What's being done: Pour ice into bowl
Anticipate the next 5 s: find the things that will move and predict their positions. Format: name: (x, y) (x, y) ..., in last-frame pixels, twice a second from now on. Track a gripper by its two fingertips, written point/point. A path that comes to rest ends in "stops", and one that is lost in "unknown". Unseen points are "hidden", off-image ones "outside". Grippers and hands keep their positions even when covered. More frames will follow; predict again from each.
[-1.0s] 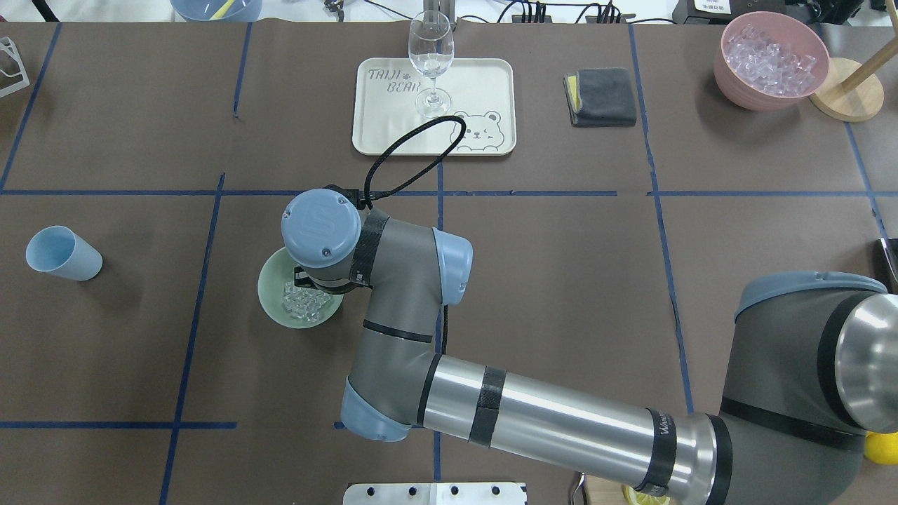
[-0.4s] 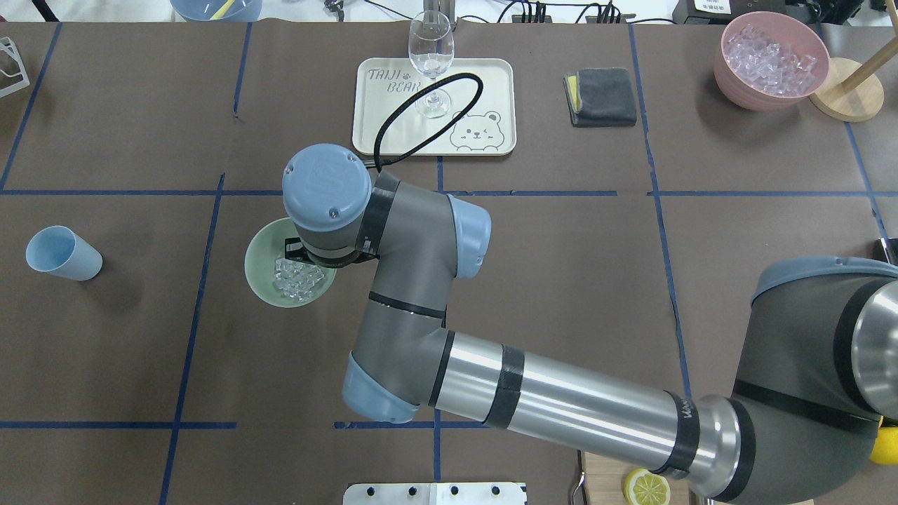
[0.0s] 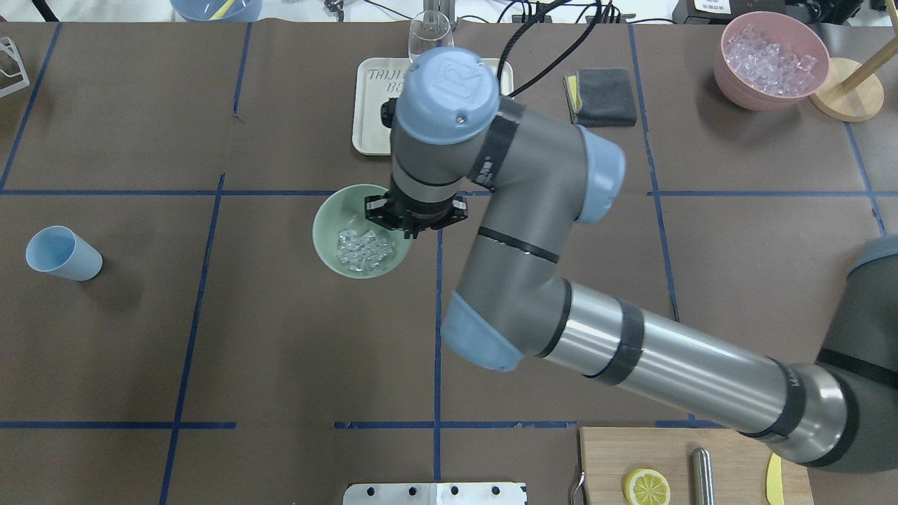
green bowl with ice: (362, 231) (510, 217) (674, 220) (762, 258) (777, 272) stops
robot's right gripper: (409, 233)/(412, 233) (556, 212)/(558, 212) (708, 213)/(710, 213) (790, 253)/(792, 252) (801, 265)/(803, 264) (800, 267)/(808, 265) (815, 244)/(848, 236) outside outside outside outside

